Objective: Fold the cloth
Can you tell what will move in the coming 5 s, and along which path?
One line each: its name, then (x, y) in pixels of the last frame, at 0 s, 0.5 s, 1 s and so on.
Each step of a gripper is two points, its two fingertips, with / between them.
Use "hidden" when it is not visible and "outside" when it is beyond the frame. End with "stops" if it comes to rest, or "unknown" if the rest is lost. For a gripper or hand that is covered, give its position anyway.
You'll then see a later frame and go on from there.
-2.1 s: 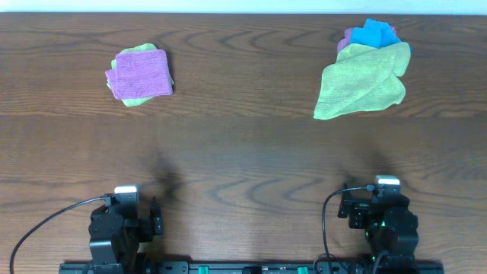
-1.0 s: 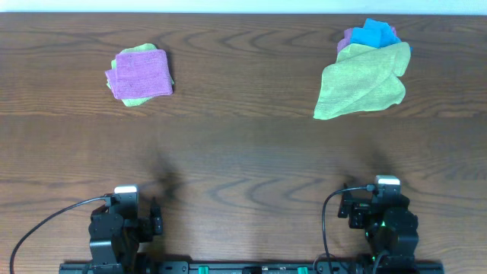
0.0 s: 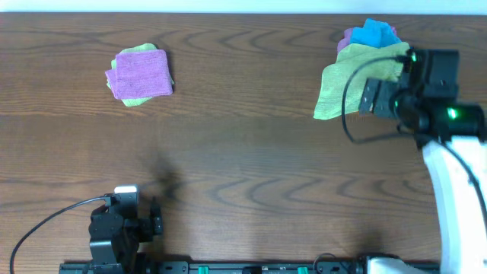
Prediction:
green cloth: (361, 81) (361, 81) (361, 81) (361, 81) (361, 81) (364, 79) (355, 90) (335, 129) (283, 146) (258, 126) (253, 119)
robot's right gripper: (365, 88)/(409, 98) (372, 54)/(411, 64) (362, 55)/(390, 63) (365, 60)/(397, 68) (371, 59)/(397, 67) (381, 64)/(381, 64) (368, 55)/(368, 55) (347, 111)/(347, 111) (289, 128)/(289, 128) (241, 86)/(276, 76) (251, 90)/(288, 81)

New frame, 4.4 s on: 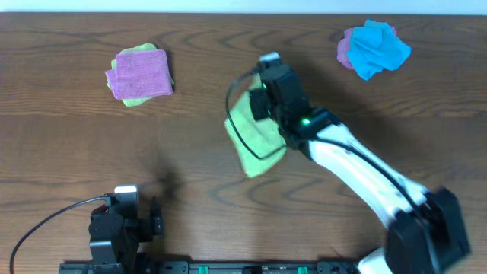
green cloth: (259, 127) (254, 121) (249, 114) (247, 112) (247, 112) (247, 112) (247, 113) (254, 117) (267, 122) stops
robot's left gripper: (115, 201)/(155, 199) (115, 201)/(155, 199) (115, 201)/(155, 199) (115, 201)/(155, 199) (115, 201)/(155, 199) (115, 201)/(155, 199) (115, 201)/(155, 199) (116, 193)/(156, 192) (151, 186)/(185, 191) (174, 178)/(196, 176) (203, 174)/(212, 155)
robot's right gripper: (248, 89)/(270, 83) (248, 85)/(285, 74) (275, 88)/(308, 93) (272, 102)/(298, 108) (272, 107)/(293, 113) (273, 106)/(287, 111) (281, 109)/(281, 109) (297, 123)/(297, 123) (313, 128)/(313, 128) stops

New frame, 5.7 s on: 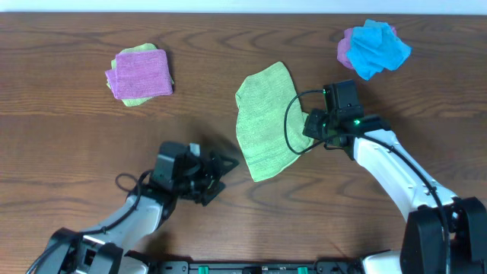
green cloth: (270, 123) (270, 123) (270, 123) (270, 123) (271, 121) (269, 114) (266, 106) (264, 93) (259, 69) (255, 46) (252, 32)
robot's left gripper: (225, 184)/(240, 162) (234, 173)/(254, 153) (243, 172)/(264, 154) (251, 172)/(273, 155) (264, 163)/(267, 160) (241, 139)/(241, 138) (234, 134)/(234, 134) (237, 88)/(237, 88) (217, 52)/(217, 51) (211, 23)/(212, 23) outside
robot's right gripper: (313, 125)/(313, 125) (313, 123)/(313, 123) (313, 123)/(313, 123) (313, 123)/(313, 123) (313, 123)/(313, 123) (317, 134)/(317, 134) (309, 143)/(309, 143) (302, 93)/(302, 93) (312, 50)/(312, 50) (305, 12)/(305, 12) outside

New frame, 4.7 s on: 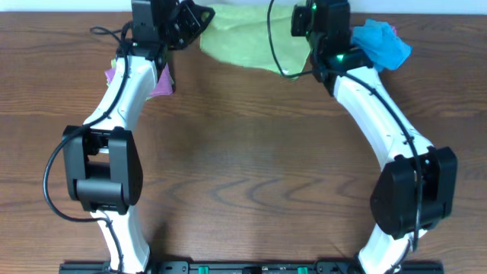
green cloth: (255, 37) (250, 28) (255, 56) (254, 71) (257, 95) (259, 124) (250, 146) (251, 159) (251, 165) stops
robot's left gripper: (212, 11)/(212, 10) (214, 11)/(214, 10) (213, 44)/(214, 44) (211, 76)/(212, 76) (210, 94)/(210, 94) (214, 142)/(215, 142) (209, 183)/(210, 183) (206, 194)/(209, 193) (190, 203)/(218, 191) (186, 217)/(212, 200) (192, 219)/(213, 198)
robot's right gripper: outside (314, 5)/(314, 5) (310, 37)/(310, 37) (307, 73)/(307, 73) (311, 98)/(311, 98) (311, 131)/(311, 131) (302, 166)/(302, 166) (290, 182)/(307, 183) (298, 192)/(333, 196) (296, 204)/(328, 210) (293, 204)/(323, 211)

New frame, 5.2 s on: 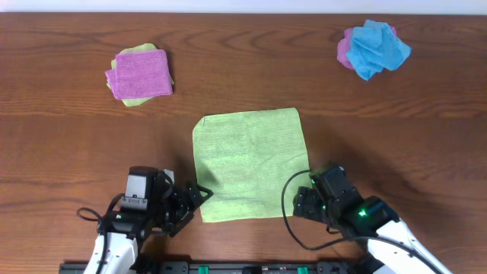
green cloth: (251, 165) (251, 165) (252, 165) (252, 164) (252, 162) (253, 162) (258, 163) (259, 158) (258, 145) (258, 133) (262, 129)
robot's left gripper: (193, 215)/(212, 193) (193, 215)/(210, 191) (209, 207)/(222, 189) (213, 198)/(213, 198) (213, 194)/(214, 194) (210, 188)/(210, 188) (208, 184)/(208, 183) (213, 174)/(214, 174) (207, 154)/(207, 153) (205, 129)/(205, 128) (209, 111)/(209, 111)
robot's right gripper: (294, 200)/(323, 208) (292, 196)/(319, 205) (292, 200)/(319, 210) (291, 196)/(311, 204) (296, 195)/(298, 196) (295, 195)/(295, 195) (300, 202)/(300, 202) (303, 188)/(303, 188) (306, 156)/(306, 156) (303, 135)/(303, 135) (308, 123)/(308, 123)

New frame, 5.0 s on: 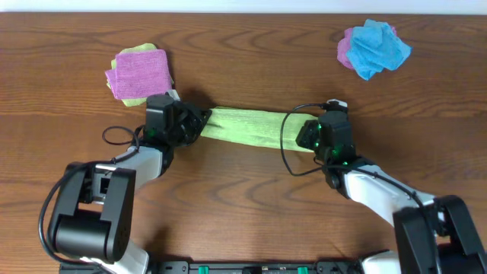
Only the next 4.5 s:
green cloth: (262, 129) (270, 128) (272, 127) (272, 127) (272, 127) (272, 127) (272, 127) (268, 125) (264, 122) (255, 122)
robot's left gripper: (209, 111)/(209, 111) (201, 108)/(201, 108) (207, 99)/(208, 99) (233, 107)/(233, 106) (242, 101)/(242, 101) (239, 116)/(240, 116) (239, 117)/(239, 117) (235, 117)/(236, 117) (230, 116)/(231, 116) (230, 116)/(230, 116)
robot's right gripper: (308, 123)/(308, 123) (305, 112)/(323, 119) (296, 108)/(326, 118) (301, 119)/(330, 133) (301, 123)/(329, 140) (304, 125)/(330, 146) (300, 128)/(324, 149) (306, 128)/(313, 134) (306, 118)/(306, 118) (280, 117)/(280, 117)

